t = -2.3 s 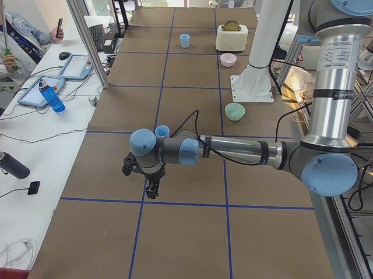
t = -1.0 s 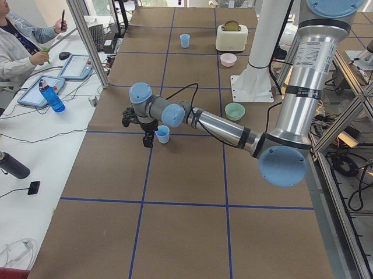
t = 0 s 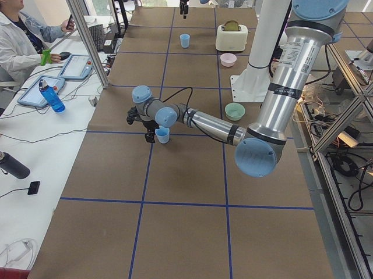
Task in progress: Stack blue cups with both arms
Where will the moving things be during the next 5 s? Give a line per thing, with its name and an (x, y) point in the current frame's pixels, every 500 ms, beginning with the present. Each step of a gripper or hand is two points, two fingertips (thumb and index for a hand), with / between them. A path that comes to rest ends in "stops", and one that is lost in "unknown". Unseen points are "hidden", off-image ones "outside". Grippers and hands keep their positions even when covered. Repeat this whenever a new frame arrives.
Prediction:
light blue cup: (163, 134) (163, 134) (163, 134) (163, 134) (163, 126) (164, 117) (168, 105) (175, 91) (180, 85) (185, 82) (185, 83)
hand on the left: (57, 55)/(61, 58) (63, 52)/(67, 55) (68, 49)/(73, 52) (68, 49)/(73, 52) (68, 49)/(73, 52) (68, 49)/(73, 52) (75, 42)/(80, 44) (85, 30)/(92, 31) (89, 24)/(95, 25) (87, 22)/(94, 23) (64, 22)/(70, 23)
hand on the right: (68, 22)/(73, 22) (68, 22)/(74, 22) (69, 23)/(75, 23) (69, 23)/(75, 23) (69, 22)/(75, 22) (69, 22)/(75, 22) (70, 21)/(75, 21) (70, 20)/(75, 20) (69, 19)/(75, 20) (69, 19)/(74, 19) (55, 21)/(62, 20)
robot's left gripper: (154, 142)/(158, 129) (156, 141)/(159, 129) (157, 140)/(160, 131) (160, 142)/(163, 134) (163, 137)/(163, 137) (163, 125)/(163, 125) (169, 104)/(169, 104) (177, 91)/(177, 91) (184, 87)/(183, 87) (185, 85)/(185, 85) (186, 85)/(186, 85)
robot's right gripper: (184, 17)/(181, 13) (187, 20)/(184, 16) (187, 24)/(184, 20) (187, 28)/(184, 24) (186, 30)/(183, 26) (185, 33)/(183, 30) (185, 35)/(182, 32) (185, 35)/(182, 32) (184, 35)/(183, 33) (184, 35)/(184, 35) (182, 34)/(182, 34)

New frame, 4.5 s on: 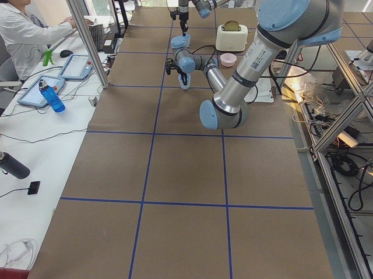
light blue cup: (185, 41) (183, 39) (180, 38) (177, 36) (175, 35) (181, 49) (183, 57) (184, 65) (184, 69) (185, 73) (185, 76)
hand on the left: (87, 22)/(94, 23) (63, 22)/(69, 23) (59, 21)/(65, 21) stops
hand on the right: (69, 19)/(74, 19) (54, 21)/(62, 20) (53, 20)/(60, 19) (54, 18)/(60, 17) (54, 16)/(60, 16) stops
robot's left gripper: (185, 85)/(185, 85) (186, 85)/(186, 85) (185, 87)/(185, 85) (183, 87)/(183, 77) (177, 89)/(177, 77) (167, 97)/(169, 85) (161, 110)/(165, 98) (160, 116)/(165, 104) stops
robot's right gripper: (184, 35)/(183, 35) (182, 34)/(182, 34) (178, 31)/(178, 31) (174, 28)/(174, 28) (173, 30)/(173, 30) (179, 42)/(179, 42) (182, 53)/(182, 52) (183, 61)/(183, 61) (183, 65)/(182, 64) stops

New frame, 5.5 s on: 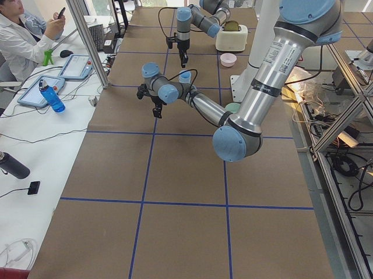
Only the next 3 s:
hand on the left: (59, 19)/(65, 19) (59, 19)/(65, 19) (59, 19)/(65, 20) (56, 31)/(61, 33) (53, 42)/(58, 45) (50, 54)/(54, 58) (43, 53)/(47, 56)
hand on the right: (55, 15)/(61, 15) (55, 15)/(61, 16) (55, 16)/(61, 16) (54, 19)/(60, 19) (53, 22)/(58, 22) (51, 25)/(57, 24) (47, 21)/(52, 21)
robot's left gripper: (160, 118)/(165, 106) (158, 118)/(163, 105) (149, 119)/(155, 107) (135, 128)/(144, 115) (124, 152)/(136, 137) (126, 184)/(138, 166) (138, 202)/(149, 183)
robot's right gripper: (183, 67)/(182, 66) (182, 66)/(179, 61) (168, 47)/(167, 40) (158, 27)/(159, 19) (162, 12)/(163, 5) (173, 4)/outside (177, 3)/outside

